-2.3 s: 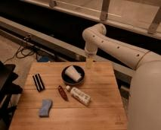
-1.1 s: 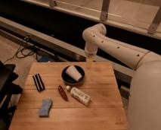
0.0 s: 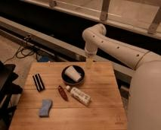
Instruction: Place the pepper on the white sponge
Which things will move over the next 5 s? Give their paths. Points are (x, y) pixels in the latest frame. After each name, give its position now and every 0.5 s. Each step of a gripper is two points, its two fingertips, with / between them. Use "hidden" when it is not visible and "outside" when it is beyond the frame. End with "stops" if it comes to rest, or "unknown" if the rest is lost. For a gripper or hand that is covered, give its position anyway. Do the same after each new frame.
robot's right gripper: (88, 68)/(88, 54) (88, 68)/(88, 54) (88, 68)/(88, 54) (88, 68)/(88, 54) (84, 71)/(86, 56) (80, 73)/(84, 59) (74, 75)/(80, 61) (69, 77)/(76, 63) (66, 79)/(73, 64) (61, 80)/(69, 65) (59, 82)/(67, 67)

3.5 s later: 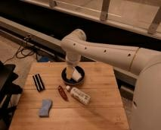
robot's right gripper: (69, 77)/(76, 63) (66, 79)/(73, 64) (61, 80)/(69, 65) (59, 82)/(67, 67) (58, 83)/(67, 69) (58, 86)/(67, 72) (57, 94)/(65, 80) (57, 95)/(65, 80) (58, 95)/(65, 81) (55, 100)/(61, 85) (55, 102)/(61, 88)

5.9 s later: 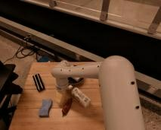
red pepper: (67, 107) (66, 106) (64, 106) (63, 105) (62, 105) (60, 105) (59, 104) (57, 104) (56, 103) (53, 104) (51, 104)
robot's right gripper: (59, 103)/(66, 90) (59, 102)/(64, 87) (63, 107)/(61, 91) (67, 108)/(64, 92) (68, 111)/(65, 95) (70, 115)/(68, 98) (70, 111)/(69, 101) (70, 108)/(69, 103) (65, 103)/(64, 102) (58, 102)/(58, 101) (57, 104)/(56, 102)

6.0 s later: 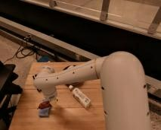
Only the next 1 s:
red pepper: (45, 105) (42, 105) (41, 106)
robot's right gripper: (53, 104)/(52, 102) (51, 106)/(48, 101) (51, 111)/(44, 98)

